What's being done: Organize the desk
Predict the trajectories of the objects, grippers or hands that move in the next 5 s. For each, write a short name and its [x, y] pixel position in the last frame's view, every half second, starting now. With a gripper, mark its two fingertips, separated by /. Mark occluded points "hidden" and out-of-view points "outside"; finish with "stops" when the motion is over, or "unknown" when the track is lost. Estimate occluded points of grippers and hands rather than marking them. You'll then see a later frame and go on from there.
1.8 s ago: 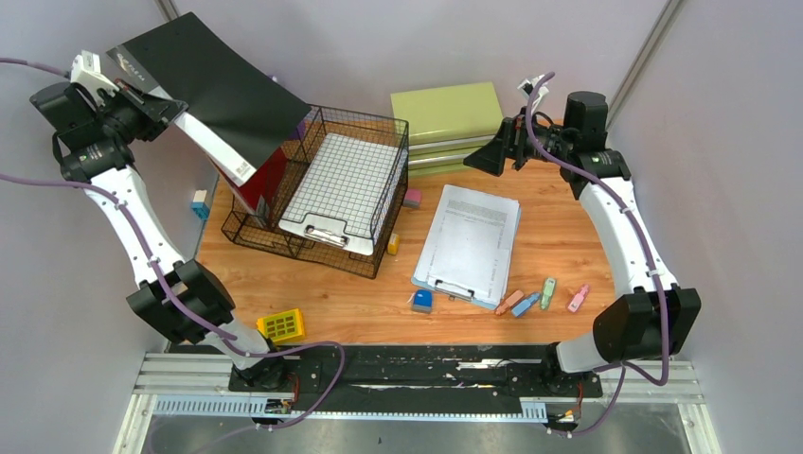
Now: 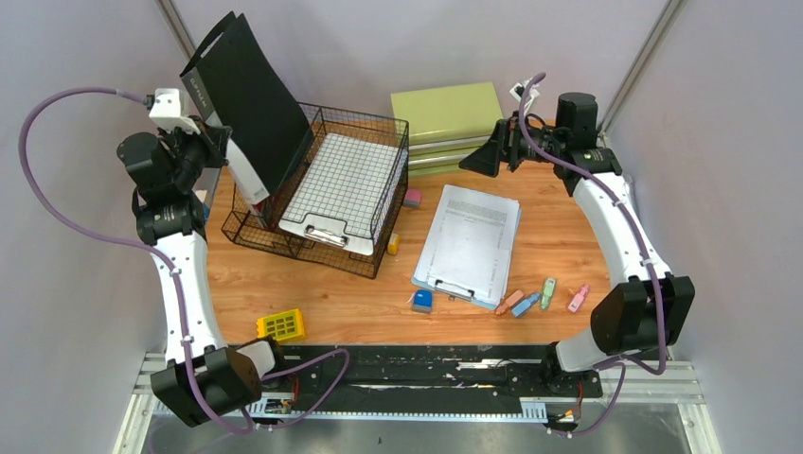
black binder: [248, 110] [261, 118] [273, 126] [279, 133] [281, 139] [285, 147] stops
robot's left gripper: [227, 127]/[227, 127] [248, 135]/[248, 135] [266, 153]/[266, 153] [274, 170]/[275, 170] [270, 171]/[270, 171] [261, 176]/[273, 180] [238, 146]/[272, 157] [260, 143]/[280, 147] [247, 133]/[278, 138] [298, 133]/[327, 156] [391, 191]/[402, 231]
robot's right gripper: [460, 163]/[475, 154] [456, 166]/[470, 159] [454, 169]/[468, 161] [454, 169]/[468, 162] [453, 170]/[467, 163] [452, 171]/[467, 163] [451, 172]/[465, 164] [452, 171]/[469, 162] [475, 202]/[503, 193] [497, 219]/[526, 215] [485, 255]/[507, 241]

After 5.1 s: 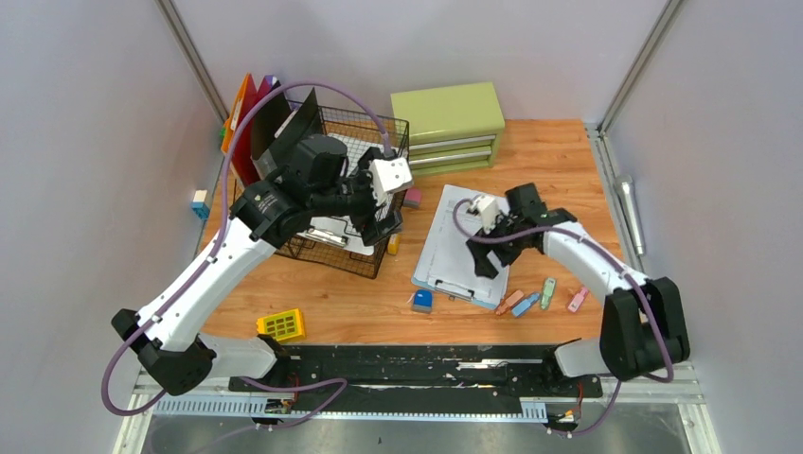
blue clipboard with papers: [468, 246] [471, 243] [474, 240] [484, 227] [499, 205] [506, 190] [507, 184] [506, 184] [505, 193] [505, 197] [492, 197]
robot's left gripper: [389, 187]/[403, 227] [376, 169]/[397, 208] [370, 179]/[391, 216] [377, 178]/[397, 215] [397, 166]/[426, 190] [413, 159]/[444, 162] [435, 167]/[465, 161] [458, 174]/[478, 163] [474, 178]/[474, 177] [467, 184]/[467, 184] [460, 178]/[460, 178]
robot's right gripper: [477, 273]/[495, 253] [464, 307]/[471, 282] [461, 294]/[463, 285] [467, 272]/[470, 264] [478, 235]/[483, 229] [483, 210]/[490, 205] [480, 195]/[487, 191] [477, 196]/[483, 192] [474, 193]/[480, 189] [479, 198]/[496, 189] [500, 188]/[522, 178]

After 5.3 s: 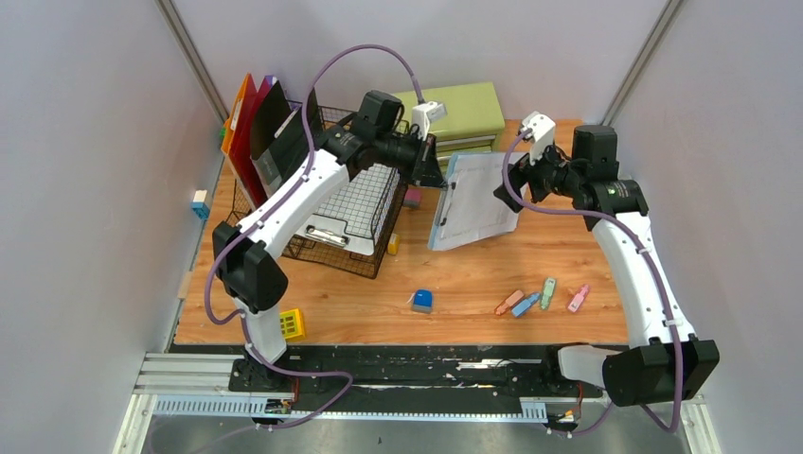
blue clipboard with papers: [477, 199] [473, 214] [474, 219] [484, 213] [484, 211] [459, 189] [417, 146] [377, 115] [350, 138] [326, 160] [331, 164]
robot's left gripper: [448, 186]/[448, 186] [438, 208]/[438, 208] [433, 216]/[433, 216] [424, 201]/[431, 214] [442, 172]/[449, 201] [456, 192]/[456, 192] [437, 155]/[437, 155] [321, 106]/[321, 106] [288, 131]/[288, 131] [275, 160]/[275, 160] [283, 175]/[283, 175]
robot's right gripper: [495, 192]/[519, 170] [487, 190]/[504, 156] [476, 199]/[480, 179] [481, 202]/[482, 201] [483, 197]/[483, 195] [485, 200]/[486, 196] [507, 131]/[530, 103] [506, 118]/[536, 95] [480, 153]/[503, 135] [470, 165]/[490, 149] [467, 170]/[485, 155]

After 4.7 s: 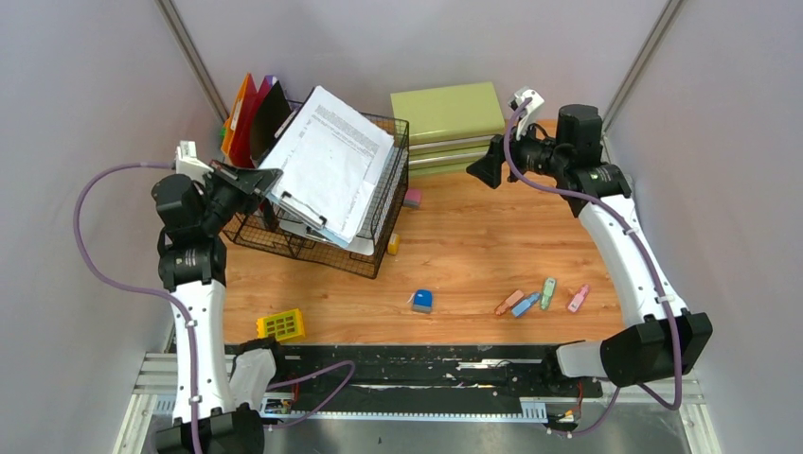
blue clipboard with papers: [327, 166] [332, 163] [336, 161] [340, 158] [339, 164] [341, 168] [343, 172] [343, 176] stops
robot's left gripper: [278, 170]/[278, 170] [285, 174]/[285, 174] [289, 169]/[289, 169] [291, 168]/[291, 168] [292, 174]/[292, 174] [296, 184]/[296, 184] [295, 199]/[300, 193] [284, 200]/[304, 183] [279, 221]/[305, 206] [259, 213]/[293, 205] [283, 181]/[312, 181]
robot's right gripper: [468, 168]/[487, 153] [466, 171]/[483, 157] [464, 174]/[481, 160] [463, 179]/[480, 165] [463, 179]/[480, 166] [457, 183]/[473, 170] [453, 185]/[469, 172] stops

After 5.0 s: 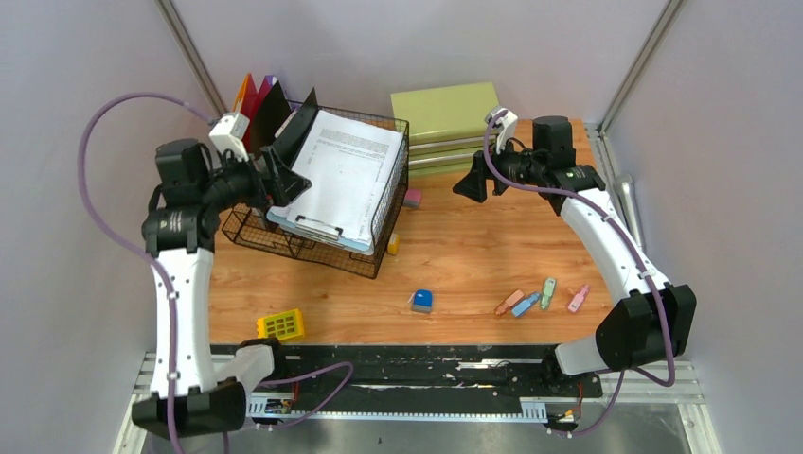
black binder: [287, 151] [287, 151] [287, 151] [287, 151] [287, 151] [287, 151] [287, 151] [284, 149] [277, 145] [262, 140] [243, 134]
blue clipboard with papers: [338, 179] [338, 182] [338, 184] [338, 184] [338, 184] [338, 184] [338, 184] [335, 184] [328, 182] [313, 178] [296, 173]
black wire desk organizer: [321, 191] [321, 191] [321, 191] [321, 191] [321, 191] [321, 191] [321, 191] [319, 190] [313, 189] [301, 185] [284, 180]
red folder: [255, 149] [255, 149] [255, 149] [255, 149] [255, 149] [255, 149] [255, 149] [253, 149] [247, 147] [231, 144] [212, 140]
orange folder: [245, 135] [245, 135] [245, 135] [245, 135] [245, 135] [245, 135] [245, 135] [243, 135] [237, 134] [220, 132] [198, 130]
robot's left gripper: [280, 181]/[310, 182] [305, 193]/[336, 197] [300, 195]/[333, 206] [302, 197]/[333, 214] [300, 212]/[324, 242] [298, 203]/[324, 234] [327, 168]/[352, 198] [379, 165]/[406, 188] [384, 154]/[398, 160] [361, 150]/[363, 150] [357, 138]/[362, 138]
robot's right gripper: [453, 189]/[469, 175] [454, 190]/[470, 176] [454, 192]/[470, 178] [455, 192]/[471, 178] [456, 192]/[473, 178] [470, 217]/[489, 200] [491, 255]/[512, 233] [490, 253]/[513, 233] [489, 255]/[511, 236] [486, 254]/[508, 236] [483, 240]/[505, 222]

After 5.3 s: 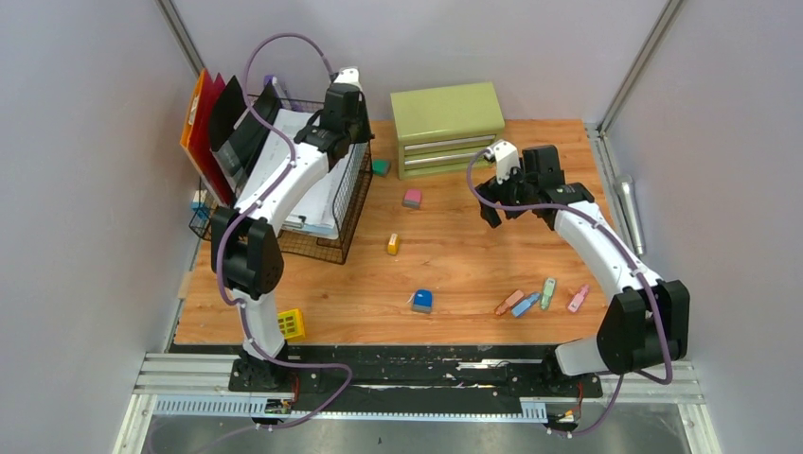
green drawer cabinet: [448, 128] [448, 128] [448, 128] [448, 128] [448, 128] [450, 130] [465, 143] [480, 156] [497, 167] stops
robot's left gripper: [365, 128]/[369, 127] [360, 119]/[393, 119] [394, 94]/[429, 107] [397, 120]/[430, 129] [385, 120]/[417, 124] [396, 127]/[426, 128] [400, 126]/[430, 127] [415, 136]/[445, 138] [449, 164]/[481, 170] [468, 214]/[499, 228] [451, 173]/[481, 190]
robot's right gripper: [482, 216]/[507, 198] [484, 170]/[515, 157] [495, 131]/[527, 128] [485, 117]/[513, 119] [475, 116]/[497, 119] [478, 117]/[497, 120] [486, 129]/[500, 133] [498, 153]/[513, 155] [535, 166]/[554, 169] [533, 148]/[557, 149] [534, 150]/[562, 152]

